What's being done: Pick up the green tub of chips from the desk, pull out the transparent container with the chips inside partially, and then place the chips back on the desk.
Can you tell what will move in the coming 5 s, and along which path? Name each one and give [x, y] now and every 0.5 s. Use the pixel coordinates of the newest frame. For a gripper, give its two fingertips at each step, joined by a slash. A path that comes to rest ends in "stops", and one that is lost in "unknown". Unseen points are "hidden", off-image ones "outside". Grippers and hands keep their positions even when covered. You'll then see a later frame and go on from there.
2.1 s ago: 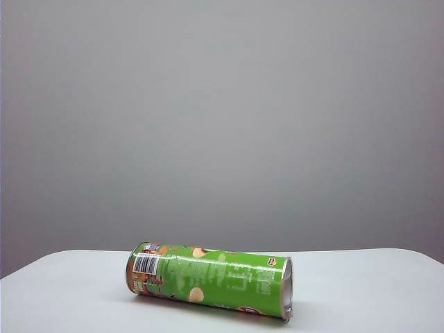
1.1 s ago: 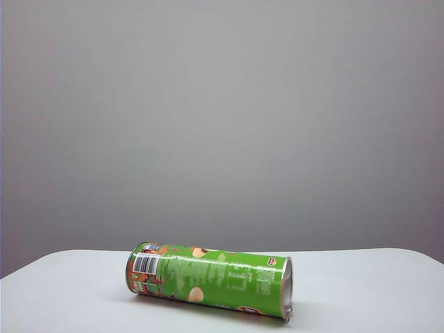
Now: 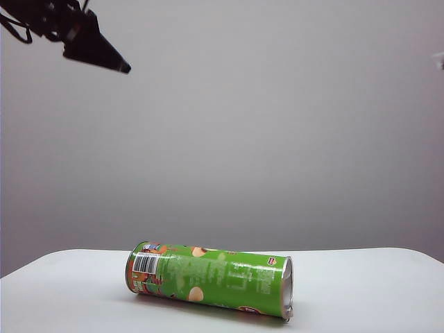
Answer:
green tub of chips: [210, 279] [210, 279] [210, 279] [210, 279] [209, 279] [208, 271] [210, 245] [220, 161] [228, 148] [234, 147] [243, 144]
robot's left gripper: [126, 67]/[128, 71] [148, 133]/[146, 143] [170, 215]/[159, 230] [188, 229]/[171, 250] [173, 280]/[150, 306] [173, 280]/[159, 297] [174, 262]/[162, 277] [181, 179]/[174, 187] [190, 173]/[183, 181] [193, 173]/[186, 180] [203, 170]/[197, 178]
robot's right gripper: [443, 64]/outside [423, 99]/[424, 100] [367, 137]/[368, 139] [349, 198]/[351, 200] [344, 196]/[345, 197] [343, 195]/[345, 197] [347, 199]/[348, 200] [335, 120]/[343, 135] [331, 80]/[336, 98] [331, 105]/[336, 123] [331, 109]/[336, 127]

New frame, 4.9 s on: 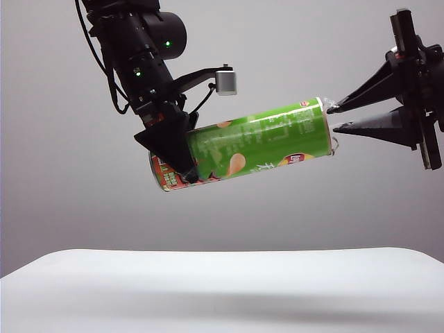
green tub of chips: [241, 144] [255, 144] [265, 142] [265, 143] [255, 143] [212, 159] [218, 154] [239, 146] [243, 144] [249, 143] [249, 144]
transparent container with chips: hidden hidden hidden hidden hidden [214, 160] [224, 152] [245, 144] [248, 143] [254, 142] [253, 143]
robot's left gripper: [202, 170]/[196, 178] [212, 172]/[205, 180] [225, 169]/[219, 178] [219, 170]/[214, 180] [204, 174]/[197, 181] [169, 180]/[163, 187] [181, 177]/[175, 183] [200, 174]/[194, 179] [203, 173]/[198, 179] [209, 173]/[204, 179] [210, 173]/[205, 179]
robot's right gripper: [331, 109]/[336, 127] [330, 107]/[335, 125] [331, 112]/[333, 116] [333, 112]/[334, 116] [338, 110]/[339, 114] [346, 115]/[347, 117] [342, 105]/[347, 123] [340, 106]/[344, 122] [337, 105]/[341, 121] [328, 105]/[332, 121] [329, 111]/[330, 114]

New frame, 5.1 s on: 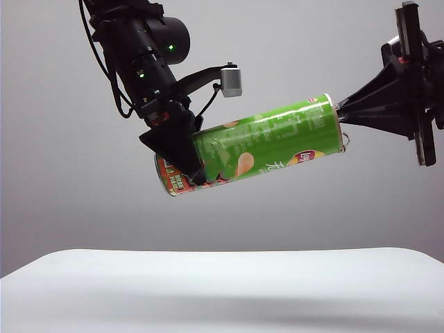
green tub of chips: [248, 144] [247, 147] [235, 149] [225, 152] [200, 166] [172, 186] [175, 201] [176, 249] [174, 284] stops
transparent container with chips: [253, 143] [257, 145] [268, 143] [273, 144] [243, 162] [212, 184] [215, 197] [218, 245] [219, 280] [222, 280] [224, 282]
robot's left gripper: [210, 173]/[205, 179] [201, 178]/[195, 183] [182, 180]/[177, 184] [186, 178]/[181, 182] [161, 181]/[160, 186] [130, 206]/[131, 210] [140, 215]/[141, 218] [132, 281]/[132, 286] [132, 302]/[132, 313] [129, 272]/[134, 289] [91, 182]/[94, 195]
robot's right gripper: [329, 111]/[330, 114] [341, 114]/[342, 117] [351, 116]/[352, 119] [346, 96]/[357, 134] [343, 84]/[360, 140] [351, 70]/[384, 107] [346, 98]/[386, 127] [352, 96]/[390, 124] [351, 100]/[387, 126] [350, 99]/[386, 125] [352, 104]/[388, 132]

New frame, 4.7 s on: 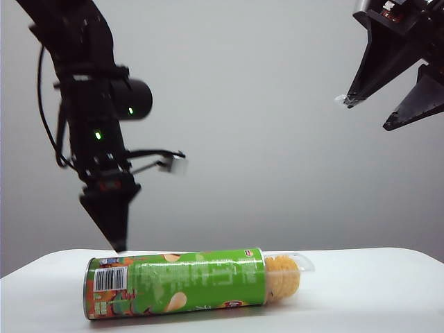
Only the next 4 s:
robot's left gripper: [120, 237]/[124, 253] [80, 115]/[92, 123] outside/[1, 83] outside outside outside outside outside outside
robot's right gripper: [348, 101]/[384, 126] [361, 102]/[386, 122] outside [438, 18]/outside outside outside outside outside outside

